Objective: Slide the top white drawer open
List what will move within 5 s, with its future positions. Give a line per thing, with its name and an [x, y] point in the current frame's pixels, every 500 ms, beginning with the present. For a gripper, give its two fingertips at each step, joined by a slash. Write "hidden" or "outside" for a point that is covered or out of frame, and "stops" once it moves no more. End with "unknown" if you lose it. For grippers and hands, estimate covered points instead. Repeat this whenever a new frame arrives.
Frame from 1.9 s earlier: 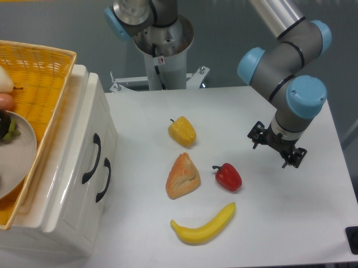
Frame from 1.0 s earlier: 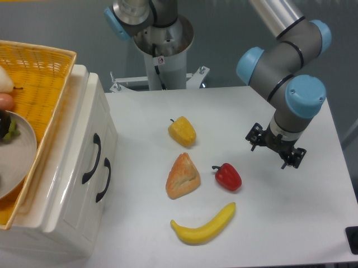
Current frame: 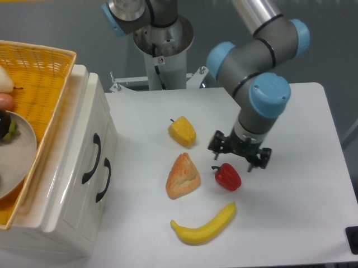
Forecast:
gripper: [248, 170]/[217, 159] [208, 160]/[177, 152] [171, 164]/[139, 155] [151, 164]/[120, 155] [134, 161]/[104, 152] [131, 161]/[102, 151] [126, 160]/[97, 150] [123, 161]/[95, 151] [123, 161]/[96, 152] stops

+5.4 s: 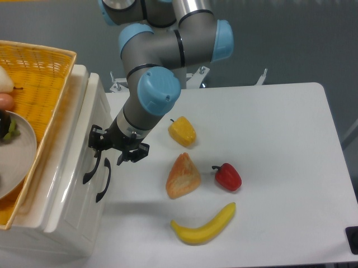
white top drawer with black handle: [37, 157] [39, 158] [40, 158] [43, 158] [44, 158] [47, 159] [48, 160] [49, 160] [56, 161] [66, 162] [80, 162]
gripper: [119, 161]/[97, 154] [113, 160]/[97, 155] [112, 160]/[98, 155] [110, 160]/[100, 156] [110, 159]/[101, 156] [112, 160]/[105, 157] [113, 161]/[106, 159] [114, 164]/[106, 161] [121, 165]/[114, 162] [133, 166]/[125, 163] [147, 167]/[140, 164]

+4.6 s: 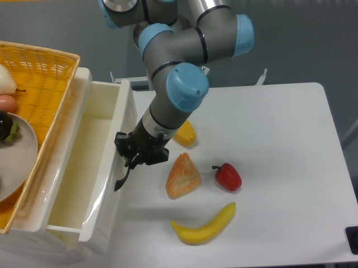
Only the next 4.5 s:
white top drawer with black handle: [67, 162] [81, 162] [93, 163] [103, 163] [111, 163] [112, 162] [107, 159] stops
gripper: [134, 166]/[126, 163] [148, 167]/[140, 164] [159, 168]/[151, 165] [170, 168]/[163, 166] [177, 168]/[170, 166] [184, 169]/[169, 164] [196, 169]/[166, 160] [214, 167]/[183, 157] [247, 159]/[215, 147] [283, 150]/[253, 136]

